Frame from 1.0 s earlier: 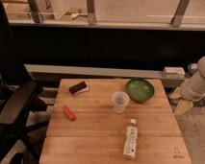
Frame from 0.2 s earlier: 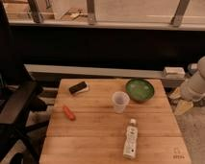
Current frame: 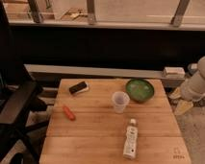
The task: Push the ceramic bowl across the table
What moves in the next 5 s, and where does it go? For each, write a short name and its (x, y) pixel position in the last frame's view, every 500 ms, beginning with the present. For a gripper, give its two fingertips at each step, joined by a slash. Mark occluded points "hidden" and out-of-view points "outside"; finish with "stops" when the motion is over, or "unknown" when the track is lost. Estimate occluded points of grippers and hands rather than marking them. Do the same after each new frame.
green ceramic bowl: (140, 91) (140, 91) (140, 91) (140, 91) (140, 91) (140, 91) (140, 91) (140, 91) (138, 90) (128, 87) (121, 84)
robot's right gripper: (177, 115)/(171, 97) (176, 114)/(171, 98) (174, 108)/(173, 104) (171, 98)/(171, 96) (168, 92)/(168, 91) (167, 93)/(167, 92) (160, 98)/(160, 97) (160, 102)/(159, 101) (154, 99)/(153, 98) (143, 92)/(142, 91) (134, 93)/(133, 92)

